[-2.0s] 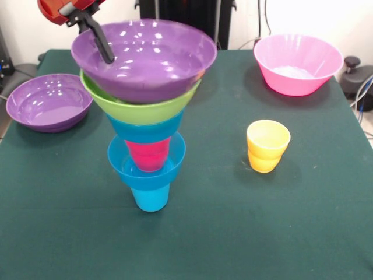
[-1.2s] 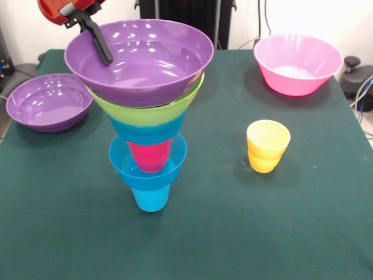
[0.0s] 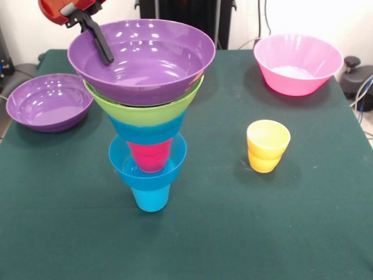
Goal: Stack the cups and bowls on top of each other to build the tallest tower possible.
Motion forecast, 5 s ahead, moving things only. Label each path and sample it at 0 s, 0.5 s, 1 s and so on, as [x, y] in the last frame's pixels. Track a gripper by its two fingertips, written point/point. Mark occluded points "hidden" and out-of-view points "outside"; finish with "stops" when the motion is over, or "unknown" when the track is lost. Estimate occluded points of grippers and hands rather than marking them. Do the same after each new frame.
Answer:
shallow purple bowl: [142, 61] [142, 61] [143, 61] [142, 60] [137, 57] [137, 55] [140, 49] [140, 39] [138, 41] [149, 45] [164, 50]
green bowl: [143, 87] [143, 87] [143, 87] [142, 86] [133, 80] [134, 79] [136, 73] [136, 63] [143, 61] [154, 65] [167, 69]
translucent blue bowl: [147, 116] [147, 116] [147, 116] [146, 115] [140, 110] [140, 109] [141, 104] [142, 93] [147, 92] [155, 94] [165, 98]
pink cup: [150, 146] [150, 146] [150, 146] [149, 146] [146, 142] [146, 142] [147, 138] [148, 128] [151, 127] [156, 129] [162, 132]
translucent blue bowl: [147, 157] [147, 157] [147, 157] [147, 157] [145, 154] [145, 153] [147, 150] [152, 142] [155, 142] [160, 144] [166, 147]
light blue cup: [150, 187] [150, 187] [150, 187] [150, 186] [150, 185] [150, 185] [151, 183] [157, 178] [159, 177] [160, 179] [163, 181]
robot gripper: [100, 69]/[110, 62] [100, 69]/[110, 62] [100, 69]/[111, 62] [99, 69]/[112, 62] [91, 69]/[119, 58] [92, 68]/[119, 57] [94, 63]/[121, 52] [91, 54]/[119, 43] [85, 50]/[114, 40] [95, 53]/[124, 43] [109, 56]/[138, 46]

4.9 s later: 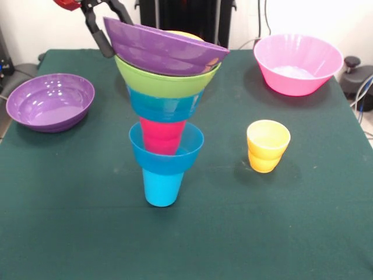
shallow purple bowl: [165, 50] [163, 52] [160, 52] [160, 51] [166, 51] [175, 55] [167, 65] [158, 69] stops
green bowl: [167, 69] [166, 71] [164, 72] [163, 71] [170, 71] [178, 75] [169, 85] [160, 89] stops
translucent blue bowl: [165, 97] [164, 101] [163, 102] [163, 101] [167, 101] [173, 103] [166, 111] [159, 115] stops
pink cup: [162, 131] [162, 135] [161, 136] [161, 136] [164, 135] [167, 137] [163, 143] [157, 145] stops
translucent blue bowl: [166, 146] [166, 149] [165, 149] [165, 149] [168, 148] [171, 150] [167, 155] [159, 157] stops
robot gripper: [110, 56]/[139, 45] [106, 57]/[135, 46] [102, 57]/[131, 47] [103, 59]/[132, 48] [112, 65]/[142, 54] [122, 75]/[152, 64] [111, 92]/[142, 80] [101, 95]/[129, 83] [101, 95]/[129, 83] [102, 95]/[130, 83] [104, 94]/[133, 83]

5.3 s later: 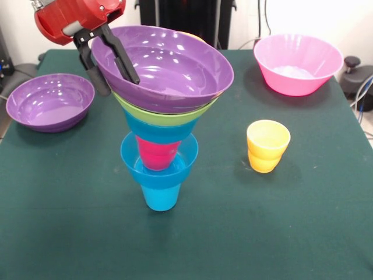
shallow purple bowl: [163, 69] [163, 70] [160, 71] [156, 72] [158, 71] [168, 69] [228, 107] [343, 211] [372, 222] [372, 207] [372, 213]
green bowl: [163, 89] [163, 90] [162, 91] [159, 91] [161, 91] [168, 89] [209, 116] [234, 200] [200, 211] [187, 196] [188, 197]
translucent blue bowl: [161, 115] [161, 116] [160, 116] [159, 116] [159, 116] [164, 115] [192, 133] [214, 164] [220, 162] [232, 159] [234, 157]
pink cup: [158, 145] [158, 146] [157, 146] [157, 146] [157, 146] [159, 145] [162, 141] [160, 142] [155, 121] [144, 98] [132, 95]
translucent blue bowl: [159, 157] [159, 157] [159, 157] [159, 157] [159, 157] [159, 157] [158, 154] [155, 151] [151, 126] [139, 101] [126, 96]
light blue cup: [160, 186] [160, 186] [160, 186] [160, 186] [160, 186] [160, 186] [160, 186] [158, 185] [155, 168] [151, 153] [151, 152]
yellow cup: [268, 146] [268, 146] [268, 146] [268, 146] [268, 146] [268, 146] [268, 146] [274, 131] stops
robot gripper: [106, 94]/[136, 82] [105, 94]/[135, 83] [101, 93]/[131, 83] [95, 91]/[124, 82] [97, 89]/[126, 80] [106, 82]/[136, 72] [110, 64]/[142, 54] [101, 52]/[134, 42] [90, 53]/[123, 44] [85, 55]/[117, 45] [87, 56]/[119, 46]

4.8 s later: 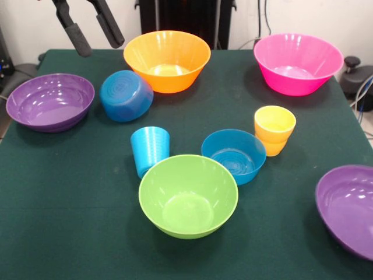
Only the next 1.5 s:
robot gripper: [86, 55]/[118, 45] [88, 57]/[121, 48] [91, 58]/[124, 49] [100, 62]/[132, 52]

